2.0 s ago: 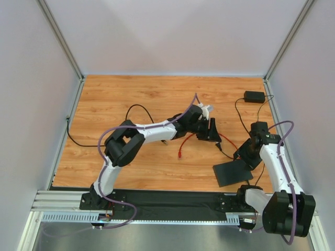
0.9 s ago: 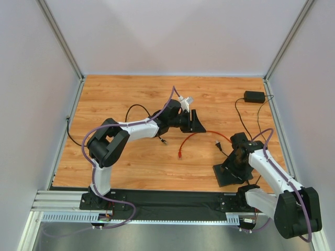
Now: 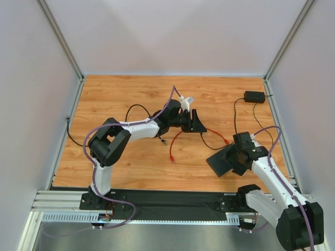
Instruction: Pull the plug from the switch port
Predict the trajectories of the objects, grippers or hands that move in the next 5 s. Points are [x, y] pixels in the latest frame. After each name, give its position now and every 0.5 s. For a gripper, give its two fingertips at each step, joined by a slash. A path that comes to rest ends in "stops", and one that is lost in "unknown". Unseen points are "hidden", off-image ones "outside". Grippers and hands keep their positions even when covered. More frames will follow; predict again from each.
robot's left gripper: [202, 131]/[207, 131] [216, 143]/[219, 143] [219, 141]/[223, 140] [221, 141]/[225, 140] [223, 145]/[227, 143] [223, 145]/[227, 144] [225, 144]/[228, 143] [226, 145]/[230, 144] [227, 146]/[229, 145] [226, 147]/[229, 146] [228, 147]/[228, 147]
robot's right gripper: [224, 162]/[233, 170] [238, 142]/[243, 147] [239, 148]/[242, 150] [238, 149]/[242, 152] [239, 150]/[242, 153] [242, 148]/[245, 151] [240, 155]/[244, 158] [242, 157]/[245, 160] [243, 157]/[246, 160] [242, 155]/[246, 158] [243, 153]/[246, 156]

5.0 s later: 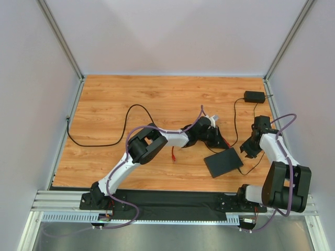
robot's left gripper: [228, 147]/[228, 147] [227, 149]/[229, 148] [227, 149]/[228, 149] [228, 149]/[229, 148] [229, 149]/[231, 147] [229, 149]/[231, 147] [230, 148]/[230, 148] [230, 148]/[230, 147] [229, 147]/[229, 147] [229, 147]/[229, 147] [226, 142]/[229, 140]
robot's right gripper: [243, 153]/[246, 156] [236, 150]/[240, 153] [237, 156]/[238, 158] [235, 154]/[237, 155] [235, 153]/[237, 155] [235, 153]/[236, 154] stops

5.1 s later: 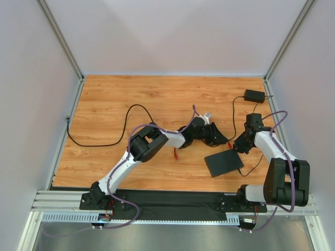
red ethernet cable: [198, 131] [198, 131] [199, 131] [200, 130] [200, 129] [200, 129] [199, 129] [194, 126] [195, 120] [176, 108] [158, 107]
robot's left gripper: [226, 142]/[228, 140] [228, 145]/[230, 144] [230, 147]/[232, 146] [231, 147]/[232, 147] [232, 146]/[232, 146] [231, 145]/[232, 145] [230, 145]/[231, 145] [225, 137]/[225, 137] [226, 135]/[226, 135] [208, 114]/[208, 114] [180, 119]/[185, 119]

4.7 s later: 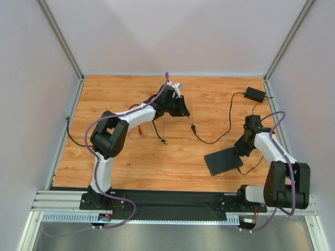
black network switch: [224, 161] [224, 161] [224, 161] [224, 161] [226, 160] [227, 158] [226, 155] [226, 155] [226, 155] [228, 153] [230, 150]
robot's left gripper: [187, 115]/[189, 115] [175, 119]/[181, 119] [193, 169]/[198, 172] [208, 172]/[214, 174] [209, 166]/[213, 167] [210, 156]/[214, 156] [210, 142]/[214, 144] [211, 148]/[214, 150] [207, 155]/[210, 156] [212, 151]/[215, 152] [210, 143]/[213, 143]
robot's right gripper: [235, 153]/[236, 154] [235, 154]/[237, 156] [230, 150]/[238, 157] [225, 159]/[232, 167] [228, 164]/[235, 172] [227, 159]/[234, 168] [225, 155]/[232, 163] [234, 151]/[242, 159] [231, 155]/[238, 164] [226, 155]/[232, 163] [221, 151]/[227, 159]

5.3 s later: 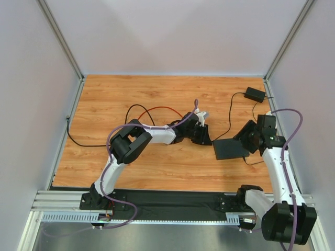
black network switch: [231, 149] [231, 149] [231, 149] [228, 149] [224, 150] [224, 150] [224, 150] [224, 150] [224, 150] [222, 150] [215, 150]
robot's left gripper: [209, 143]/[212, 144] [218, 153]/[220, 154] [217, 149]/[220, 150] [213, 145]/[216, 146] [216, 145]/[218, 146] [220, 148]/[223, 150] [221, 151]/[224, 153] [223, 152]/[225, 153] [222, 152]/[225, 153] [221, 152]/[224, 154] [220, 150]/[223, 152]
robot's right gripper: [235, 138]/[243, 145] [250, 149]/[255, 156] [254, 148]/[257, 151] [246, 153]/[247, 156] [243, 155]/[245, 157] [241, 158]/[243, 161] [233, 159]/[238, 164] [229, 159]/[233, 162] [242, 159]/[245, 162] [242, 157]/[244, 159] [233, 149]/[236, 152]

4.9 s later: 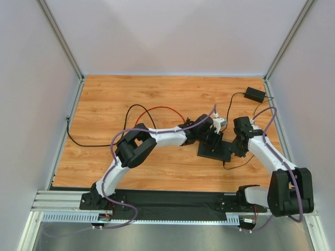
robot's left gripper: [220, 151]/[223, 153] [220, 151]/[223, 152] [221, 152]/[223, 153] [222, 151]/[224, 152] [222, 151]/[224, 151] [223, 151]/[223, 151] [225, 149]/[225, 149] [225, 149]/[225, 149] [225, 149]/[225, 149] [225, 149]/[225, 149] [214, 148]/[214, 148]
robot's right gripper: [234, 153]/[236, 154] [223, 159]/[228, 162] [223, 162]/[226, 164] [224, 162]/[225, 163] [223, 163]/[224, 163] [223, 163]/[224, 163] [223, 163]/[224, 163] [223, 165]/[223, 165] [222, 166]/[223, 166] [221, 167]/[222, 167] [231, 147]/[232, 147]

